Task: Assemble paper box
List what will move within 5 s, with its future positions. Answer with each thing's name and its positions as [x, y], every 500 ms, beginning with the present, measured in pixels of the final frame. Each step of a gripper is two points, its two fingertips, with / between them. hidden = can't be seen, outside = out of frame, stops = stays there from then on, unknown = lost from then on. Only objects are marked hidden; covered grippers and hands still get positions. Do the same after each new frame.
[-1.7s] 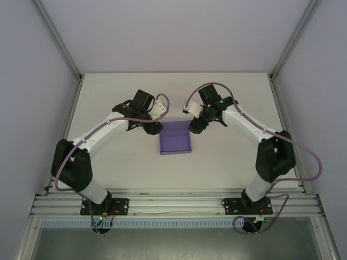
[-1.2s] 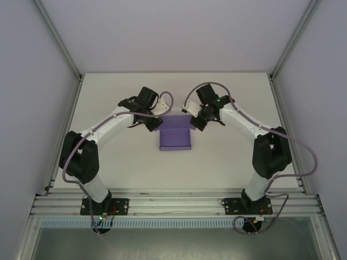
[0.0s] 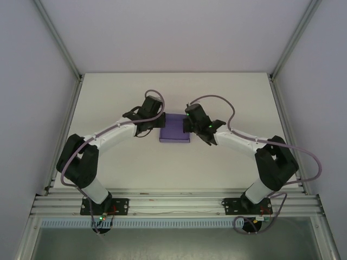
purple paper box: [175, 128] [174, 133] [173, 138] [172, 137] [170, 135] [170, 134] [171, 134] [170, 132] [169, 131] [168, 129] [172, 128]
left gripper: [164, 123]/[162, 119] [166, 128]/[162, 125] [169, 133]/[162, 132] [165, 130]/[160, 130] [164, 129]/[160, 129] [164, 130]/[160, 131] [163, 130]/[158, 132] [160, 130]/[156, 133] [157, 130]/[153, 134] [155, 128]/[151, 135] [164, 126]/[154, 123]
right gripper: [185, 126]/[187, 121] [186, 132]/[188, 127] [187, 138]/[189, 133] [184, 140]/[186, 135] [183, 143]/[186, 138] [183, 150]/[188, 144] [181, 151]/[189, 147] [179, 140]/[187, 140] [177, 129]/[185, 133] [175, 122]/[184, 129] [181, 120]/[190, 130]

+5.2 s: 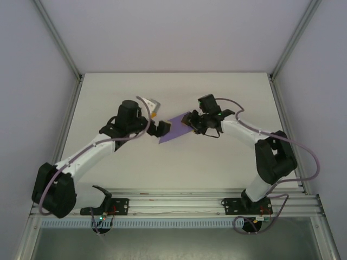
purple paper box: [175, 127] [179, 136] [180, 135] [181, 134] [181, 140] [181, 144] [181, 144] [182, 143] stops
left gripper: [170, 125]/[156, 114] [176, 150]/[169, 132] [173, 145]/[170, 132] [173, 141]/[171, 132] [172, 146]/[170, 136] [171, 149]/[169, 138] [171, 148]/[169, 136] [171, 147]/[170, 136] [172, 146]/[170, 136] [173, 146]/[171, 135] [174, 145]/[171, 134]
right gripper: [184, 119]/[194, 132] [188, 127]/[197, 139] [188, 127]/[195, 139] [187, 123]/[195, 140] [200, 113]/[212, 123] [206, 116]/[216, 118] [199, 130]/[204, 128] [199, 135]/[201, 132] [199, 136]/[201, 133] [198, 135]/[200, 132] [199, 136]/[200, 131]

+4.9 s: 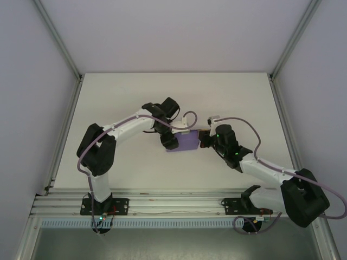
left gripper: [175, 145]/[172, 134] [174, 143]/[170, 134] [169, 138]/[167, 135] [169, 139]/[167, 135] [168, 138]/[167, 135] [168, 137]/[166, 134] [168, 140]/[166, 136] [168, 142]/[166, 138] [170, 143]/[166, 138] [173, 145]/[165, 139] [170, 140]/[164, 139]
right gripper: [199, 136]/[200, 131] [198, 138]/[200, 133] [199, 139]/[200, 133] [198, 139]/[200, 134] [196, 143]/[198, 137] [194, 144]/[196, 138] [195, 147]/[196, 139] [193, 145]/[198, 140] [192, 141]/[198, 140] [195, 140]/[198, 139] [195, 140]/[197, 139]

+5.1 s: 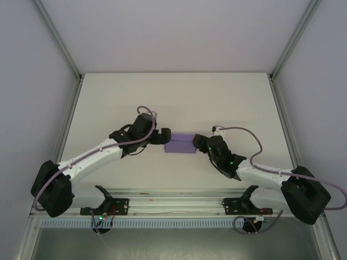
left gripper: [169, 139]/[163, 139] [165, 138]/[163, 138] [165, 137]/[162, 137] [166, 138]/[162, 137] [166, 135]/[157, 135] [148, 130]/[137, 130] [144, 133]/[133, 132] [144, 134]/[133, 133] [144, 134]/[133, 133] [145, 132]/[133, 131] [132, 121]/[105, 125]
right gripper: [195, 140]/[197, 139] [194, 138]/[196, 138] [194, 138]/[197, 136] [193, 139]/[197, 136] [186, 140]/[193, 137] [176, 147]/[184, 136] [179, 149]/[181, 136] [182, 146]/[183, 134] [184, 153]/[187, 137] [181, 153]/[190, 126] [218, 123]/[247, 122]

